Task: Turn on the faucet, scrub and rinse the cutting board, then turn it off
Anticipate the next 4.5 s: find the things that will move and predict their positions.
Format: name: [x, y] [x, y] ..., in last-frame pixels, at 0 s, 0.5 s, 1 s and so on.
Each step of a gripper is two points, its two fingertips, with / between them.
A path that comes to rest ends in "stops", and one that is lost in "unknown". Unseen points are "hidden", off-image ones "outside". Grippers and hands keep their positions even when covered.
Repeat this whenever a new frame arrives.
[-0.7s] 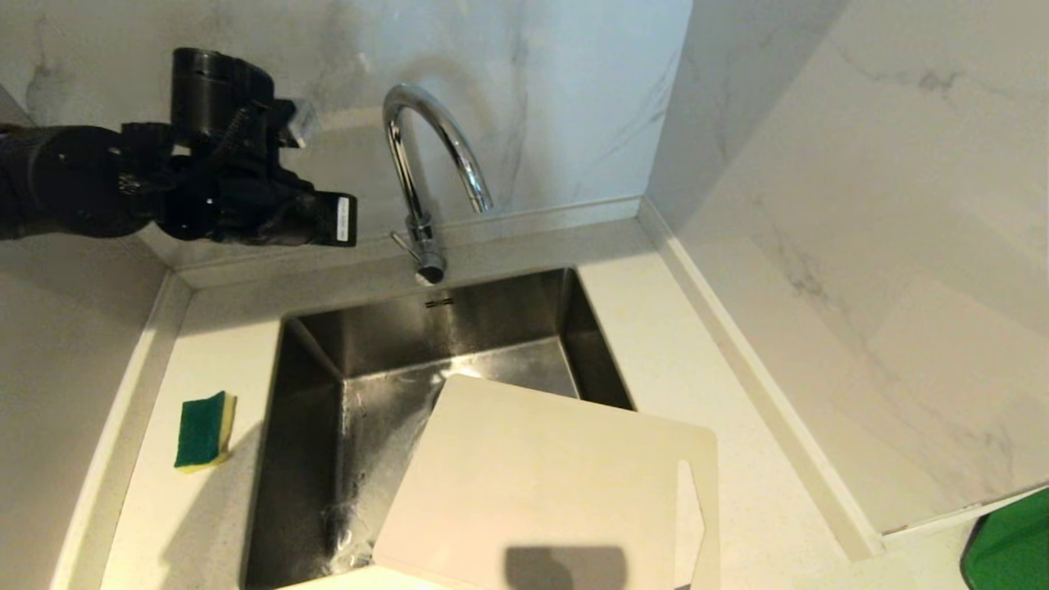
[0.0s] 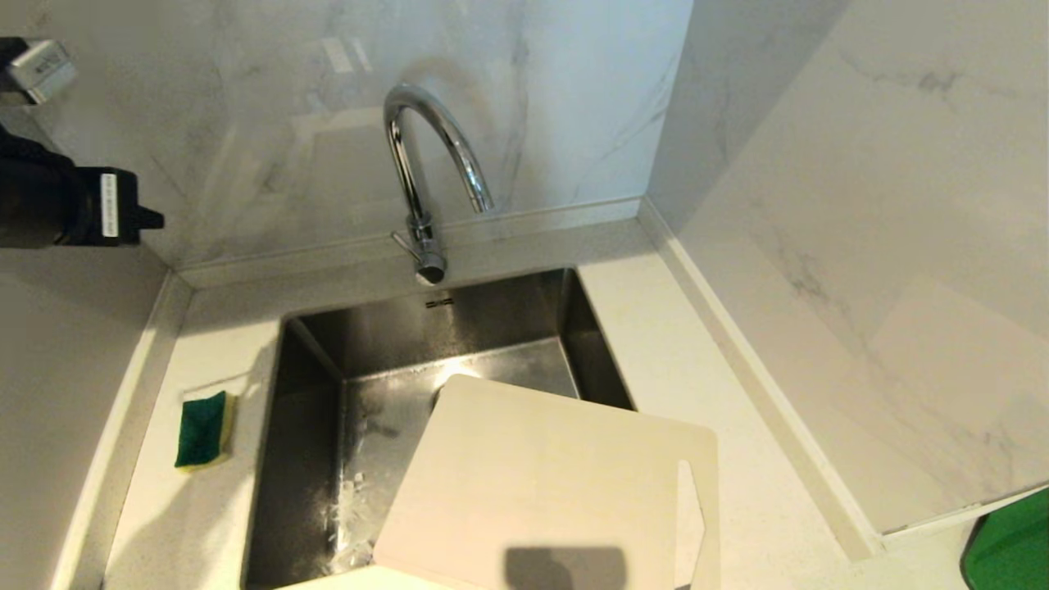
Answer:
robot's left gripper: [171, 232]/[173, 232] [70, 210]/[72, 210] outside outside outside outside outside stops

